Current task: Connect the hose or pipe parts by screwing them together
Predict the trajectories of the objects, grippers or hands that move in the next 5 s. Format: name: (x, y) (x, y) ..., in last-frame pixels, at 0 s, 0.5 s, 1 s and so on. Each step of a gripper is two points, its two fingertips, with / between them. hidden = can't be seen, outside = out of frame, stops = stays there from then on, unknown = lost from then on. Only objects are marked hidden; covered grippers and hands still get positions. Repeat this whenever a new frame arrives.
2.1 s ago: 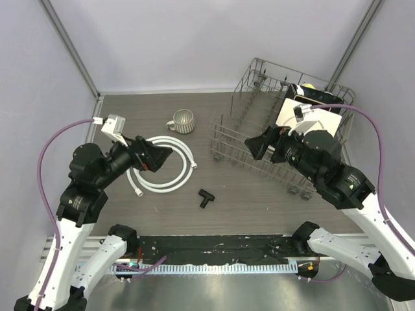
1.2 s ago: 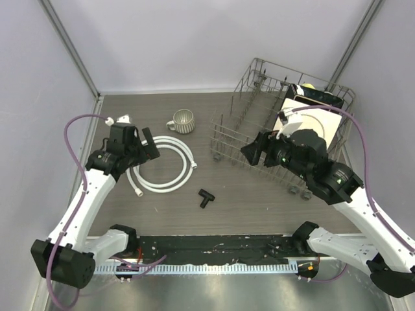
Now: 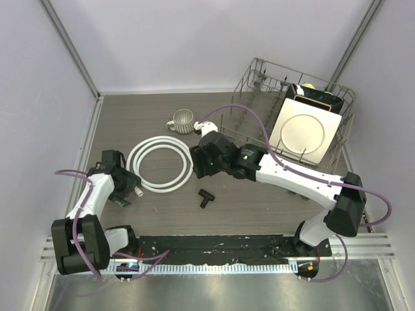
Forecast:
black T-shaped pipe fitting: (206, 198) (206, 198) (206, 198) (206, 198) (206, 198) (206, 198) (206, 198) (206, 198) hidden (215, 191) (217, 202)
robot's left gripper: (129, 202)/(138, 187) (131, 202)/(139, 187) (131, 200)/(140, 184) (157, 181)/(171, 175) (189, 197)/(204, 198) (198, 201)/(210, 203) (201, 201)/(209, 203) (198, 203)/(207, 205) (203, 207)/(204, 208) (208, 196)/(208, 197) (210, 211)/(210, 211)
robot's right gripper: (196, 168)/(209, 163) (194, 167)/(207, 161) (193, 174)/(206, 167) (205, 176)/(219, 170) (221, 169)/(235, 164) (228, 169)/(242, 164) (229, 167)/(242, 163) (226, 166)/(240, 162) (222, 170)/(235, 162) (225, 203)/(229, 179) (227, 219)/(224, 197)

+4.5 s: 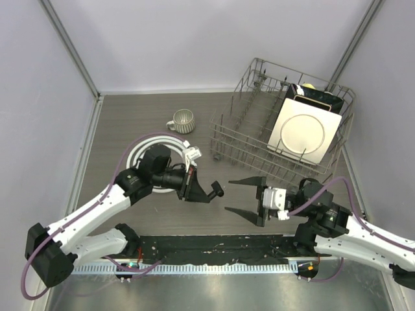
black T-shaped pipe fitting: (215, 191) (217, 203) (218, 208) (217, 205) (215, 199) (214, 192) (211, 185) (204, 184) (195, 187) (187, 175) (185, 176)
robot's left gripper: (209, 199)/(209, 199) (210, 212)/(210, 212) (209, 214)/(209, 214) (208, 215)/(208, 216) (206, 199)/(207, 203) (196, 174)/(204, 176) (148, 164)/(167, 155) (140, 185)/(156, 173) (174, 176)/(182, 166) (183, 177)/(187, 166) (185, 176)/(187, 168)
robot's right gripper: (225, 206)/(228, 182) (226, 218)/(223, 197) (220, 217)/(216, 201) (217, 213)/(215, 204) (217, 212)/(215, 204) (217, 195)/(219, 187) (214, 189)/(217, 182) (206, 189)/(210, 183) (197, 192)/(201, 187) (187, 179)/(191, 175) (185, 179)/(189, 176)

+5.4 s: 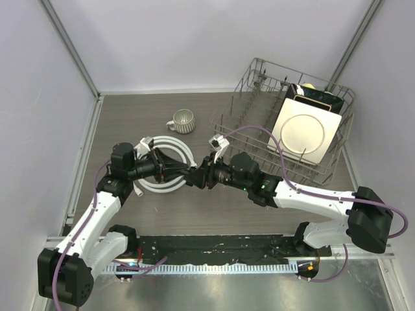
black T-shaped pipe fitting: (185, 176) (187, 171) (187, 171) (186, 172) (186, 172) (185, 173) (189, 171) (200, 167) (202, 169) (205, 175) (206, 176)
robot's left gripper: (187, 169)/(187, 166) (186, 166)/(186, 163) (185, 165)/(184, 161) (185, 166)/(184, 163) (184, 165)/(184, 162) (184, 166)/(183, 162) (181, 171)/(182, 153) (136, 183)/(151, 166) (119, 209)/(131, 193) (129, 204)/(138, 188) (133, 201)/(139, 187)
robot's right gripper: (186, 175)/(190, 173) (187, 171)/(190, 169) (186, 168)/(190, 165) (185, 171)/(187, 169) (184, 172)/(187, 170) (183, 171)/(186, 169) (186, 171)/(189, 170) (199, 165)/(202, 164) (201, 168)/(203, 166) (204, 174)/(206, 172) (205, 176)/(207, 173)

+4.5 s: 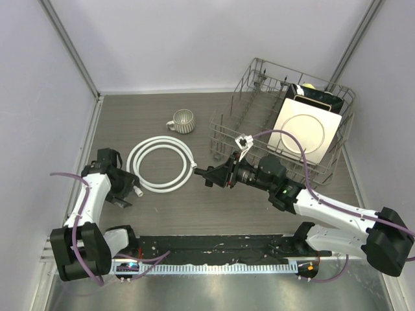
black T-shaped pipe fitting: (206, 175) (206, 176) (207, 177) (207, 176) (201, 167) (190, 179) (180, 185) (174, 183) (172, 183) (172, 185) (169, 189)
robot's left gripper: (130, 203)/(138, 187) (133, 201)/(139, 186) (135, 198)/(141, 186) (146, 193)/(147, 190) (165, 177)/(167, 174) (160, 178)/(161, 174) (165, 182)/(165, 178) (167, 181)/(167, 177) (166, 181)/(166, 178) (165, 182)/(165, 178) (162, 186)/(163, 182)
robot's right gripper: (204, 174)/(207, 172) (205, 176)/(207, 174) (205, 177)/(208, 175) (206, 175)/(209, 172) (199, 169)/(203, 164) (190, 179)/(192, 172) (178, 186)/(180, 179) (175, 186)/(177, 179) (174, 186)/(176, 179) (173, 187)/(174, 181) (170, 191)/(168, 186)

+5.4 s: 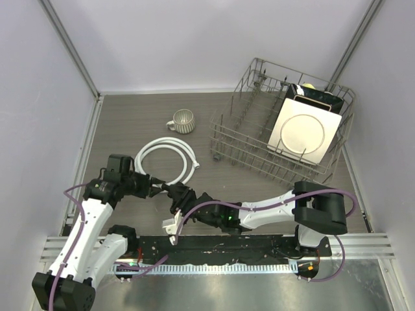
black T-shaped pipe fitting: (169, 190) (168, 190) (164, 187) (161, 186) (159, 185) (158, 184) (158, 182) (159, 180) (164, 181) (172, 183) (177, 183)
robot's left gripper: (163, 186)/(164, 183) (163, 187)/(164, 183) (158, 185)/(159, 181) (155, 179)/(156, 175) (153, 180)/(154, 176) (151, 178)/(151, 175) (150, 177)/(150, 174) (150, 176)/(150, 172) (153, 175)/(153, 170) (160, 185)/(163, 170) (156, 191)/(162, 176)
robot's right gripper: (171, 192)/(170, 187) (171, 191)/(170, 187) (165, 189)/(165, 184) (160, 185)/(162, 179) (157, 185)/(161, 180) (154, 183)/(159, 179) (153, 180)/(158, 179) (153, 178)/(158, 178) (157, 176)/(161, 177) (166, 181)/(170, 181) (175, 180)/(179, 180)

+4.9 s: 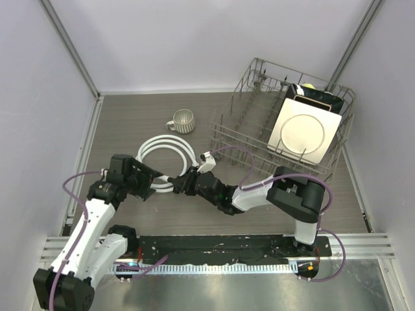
black T-shaped pipe fitting: (176, 183) (179, 185) (179, 185) (179, 185) (179, 186) (177, 187) (175, 188) (172, 190) (174, 191) (176, 192) (177, 194)
robot's left gripper: (155, 188)/(161, 174) (157, 191)/(165, 173) (158, 185)/(165, 170) (161, 186)/(167, 172) (162, 183)/(167, 172) (165, 181)/(167, 175) (165, 181)/(166, 179) (161, 180)/(162, 178) (163, 181)/(164, 179) stops
robot's right gripper: (174, 180)/(178, 180) (178, 182)/(182, 182) (178, 182)/(181, 183) (178, 181)/(181, 182) (177, 184)/(180, 185) (176, 184)/(179, 185) (175, 186)/(178, 188) (171, 187)/(173, 189) (174, 186)/(176, 193) (181, 188)/(185, 197) (190, 200)/(202, 196)

